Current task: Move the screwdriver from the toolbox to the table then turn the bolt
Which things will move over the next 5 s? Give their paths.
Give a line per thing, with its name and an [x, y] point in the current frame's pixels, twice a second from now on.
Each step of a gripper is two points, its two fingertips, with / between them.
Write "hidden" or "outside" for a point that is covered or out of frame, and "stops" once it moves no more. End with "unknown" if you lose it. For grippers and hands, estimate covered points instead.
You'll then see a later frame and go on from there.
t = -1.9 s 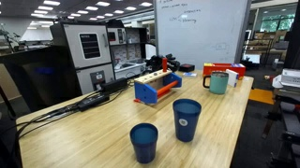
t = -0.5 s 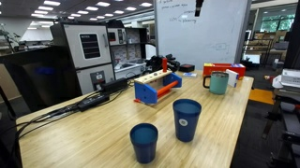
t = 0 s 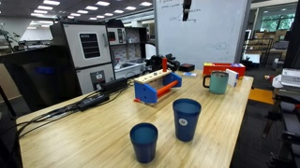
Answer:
red-handled screwdriver: [165, 67] [165, 67] [165, 67] [165, 67] [165, 67] [165, 67] [165, 67] [165, 67] [164, 68] [163, 64] [166, 59]
gripper: [184, 22]/[185, 21] [180, 38]/[181, 38] [179, 38]/[180, 38] [166, 51]/[162, 52] [165, 57]/[159, 58] [165, 56]/[159, 58] [165, 58]/[160, 59] [168, 62]/[163, 63] [165, 64]/[163, 64] [164, 61]/[162, 62] [165, 52]/[163, 53]

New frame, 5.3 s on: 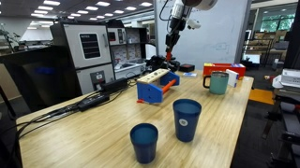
red-handled screwdriver: [168, 56] [183, 65] [192, 76] [192, 84] [187, 90] stops
gripper: [169, 51]/[167, 52] [186, 60]/[184, 60] [194, 72]/[191, 72] [198, 78]/[193, 77] [199, 73]/[189, 72] [201, 63]/[191, 65] [190, 47]/[181, 49] [180, 49]/[173, 51] [169, 55]/[163, 58] [160, 58]/[155, 61] [160, 57]/[156, 60]

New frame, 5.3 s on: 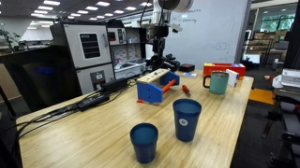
gripper: [160, 57]/[156, 60] [158, 60]/[153, 63] [159, 68]/[151, 71] [160, 70]/[152, 74] [156, 73]/[149, 76] [155, 73]/[152, 74] stops

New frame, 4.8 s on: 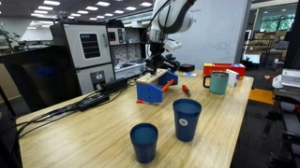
gripper: [154, 73]/[152, 74] [153, 73]/[152, 74] [154, 73]/[153, 74] [152, 72]/[152, 74] [151, 72]/[152, 74] [151, 72]/[153, 74] [151, 72]/[153, 73] [149, 70]/[156, 74] [152, 71]/[160, 77] [161, 67]/[164, 70] [166, 57]/[162, 59]

